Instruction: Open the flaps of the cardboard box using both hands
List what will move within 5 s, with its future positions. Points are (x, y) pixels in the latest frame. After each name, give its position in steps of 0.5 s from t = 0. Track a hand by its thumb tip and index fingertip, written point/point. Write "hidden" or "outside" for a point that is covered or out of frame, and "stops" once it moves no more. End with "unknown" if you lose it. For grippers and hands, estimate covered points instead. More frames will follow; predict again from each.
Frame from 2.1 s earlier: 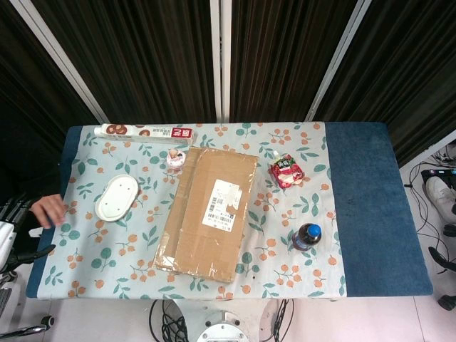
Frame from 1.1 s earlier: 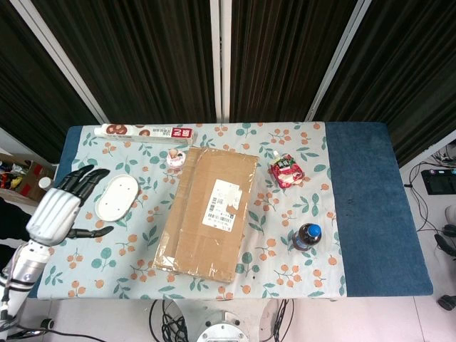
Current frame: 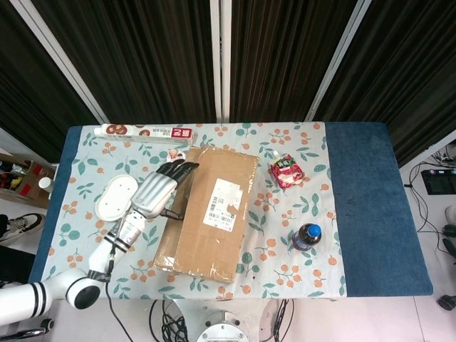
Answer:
left robot hand: (187, 218)/(199, 165) (207, 216)/(214, 156) (229, 216)/(233, 155) (251, 221)/(254, 161) (197, 199)/(193, 141) (100, 214)/(91, 161) (50, 241)/(28, 188) (44, 243)/(20, 192) (40, 244)/(15, 194) (38, 244)/(12, 195) (36, 244)/(9, 196)
right robot hand: (443, 239)/(455, 194) (448, 241)/(455, 196) outside outside (449, 241)/(455, 195) (376, 203)/(372, 158) (286, 192)/(259, 159) (254, 198)/(221, 162) (242, 207)/(205, 173) (235, 213)/(200, 178) (225, 199)/(187, 157)

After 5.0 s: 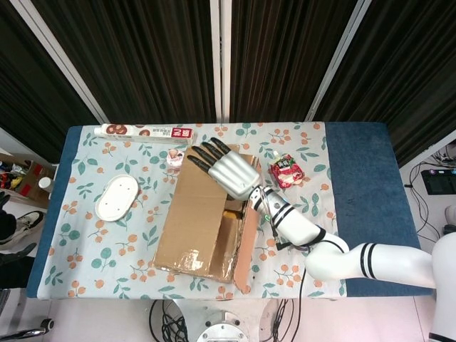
brown cardboard box: (209, 216) (201, 214) (197, 214) (204, 216) (204, 216) (204, 216) (203, 216) stops
left robot hand: (36, 244)/(9, 196) (30, 247)/(3, 200) (24, 247)/(0, 201) (30, 247)/(5, 200) (40, 247)/(17, 197) (42, 247)/(21, 197) (42, 246)/(20, 197) (43, 246)/(20, 197) (43, 245)/(21, 194) (44, 243)/(22, 192) (43, 242)/(21, 190)
right robot hand: (225, 199)/(187, 157) (186, 173)/(147, 130) (159, 164)/(123, 122) (179, 173)/(143, 134) (227, 195)/(192, 162) (227, 207)/(190, 172) (215, 206)/(183, 174) (208, 214)/(177, 181) (202, 213)/(172, 172) (200, 226)/(165, 183) (183, 242)/(150, 223)

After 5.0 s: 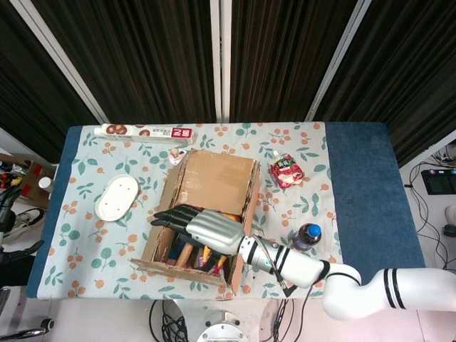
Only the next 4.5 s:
brown cardboard box: (202, 219) (202, 221) (200, 230) (201, 228) (201, 228) (201, 227) (204, 224) (207, 220) stops
left robot hand: (43, 242)/(21, 190) (41, 242)/(19, 190) (39, 243)/(15, 192) (38, 244)/(14, 193) (36, 245)/(12, 194) (34, 246)/(9, 196) (36, 246)/(11, 195) (38, 244)/(15, 193) (39, 243)/(17, 191) (40, 237)/(19, 187)
right robot hand: (183, 242)/(150, 223) (195, 281)/(152, 233) (191, 276)/(148, 232) (203, 235)/(168, 192) (204, 221)/(172, 178) (210, 215)/(179, 172) (219, 198)/(187, 154) (234, 168)/(207, 119) (244, 138)/(229, 85) (264, 140)/(255, 88)

